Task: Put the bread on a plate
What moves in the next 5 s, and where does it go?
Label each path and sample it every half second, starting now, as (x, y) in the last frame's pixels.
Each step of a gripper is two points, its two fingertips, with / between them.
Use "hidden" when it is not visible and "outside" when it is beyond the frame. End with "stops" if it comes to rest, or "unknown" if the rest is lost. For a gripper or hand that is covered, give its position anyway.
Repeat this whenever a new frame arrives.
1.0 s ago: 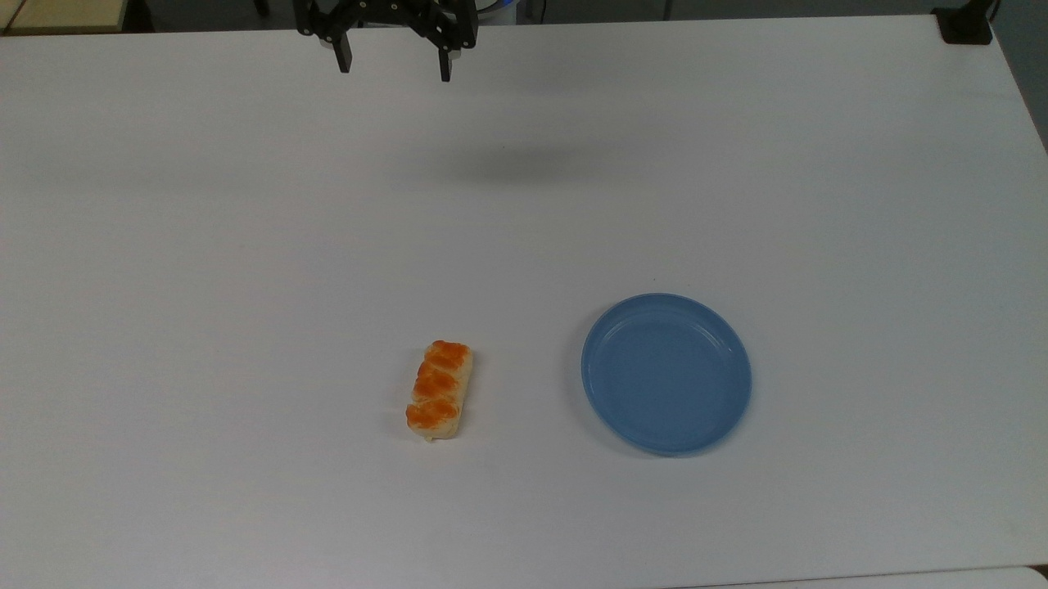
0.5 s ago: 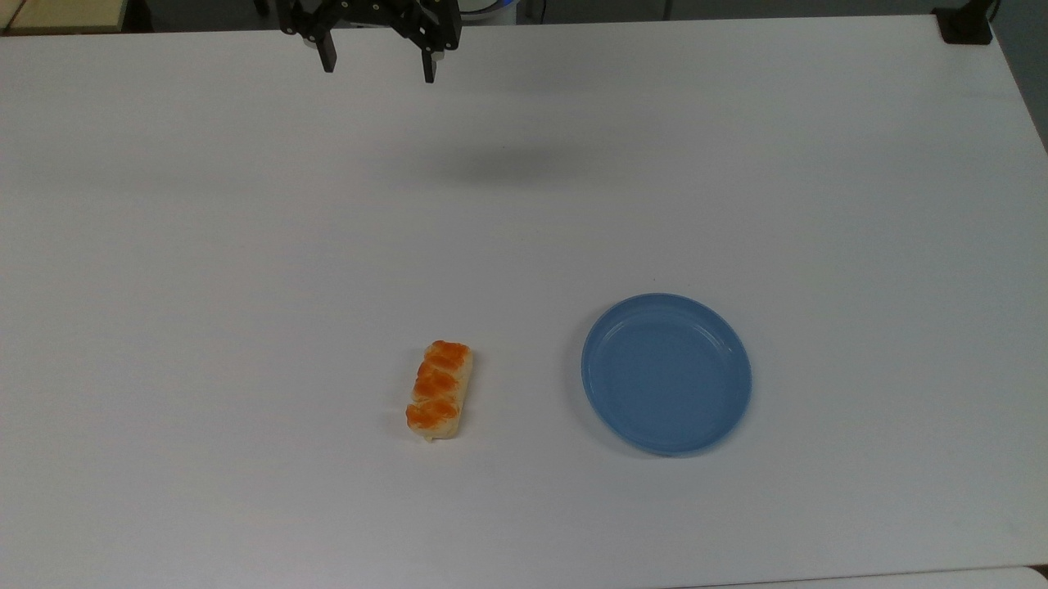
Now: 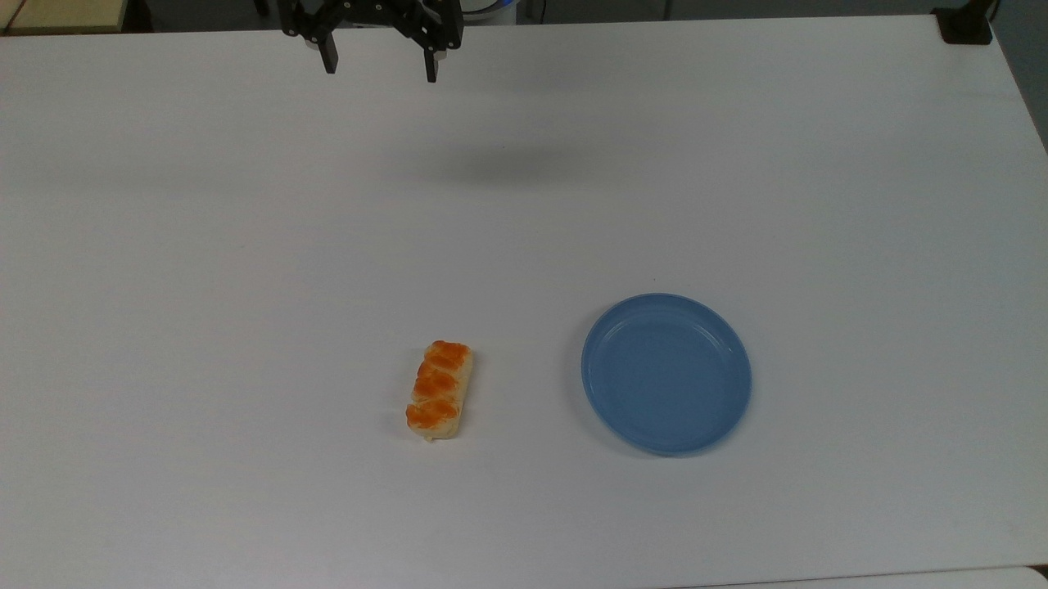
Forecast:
golden bread loaf: (439, 389) (439, 389) (439, 389) (439, 389) (439, 389) (439, 396) (581, 380) (668, 360) stops
gripper: (337, 68)/(429, 77) (334, 114)/(428, 123) (345, 257)/(432, 272) (386, 344)/(464, 359) (407, 366)/(475, 378) (432, 381)/(455, 385) (562, 367)/(584, 367) (662, 345)/(693, 343) (633, 342)/(709, 341) (499, 195)/(583, 207) (394, 145)/(481, 153)

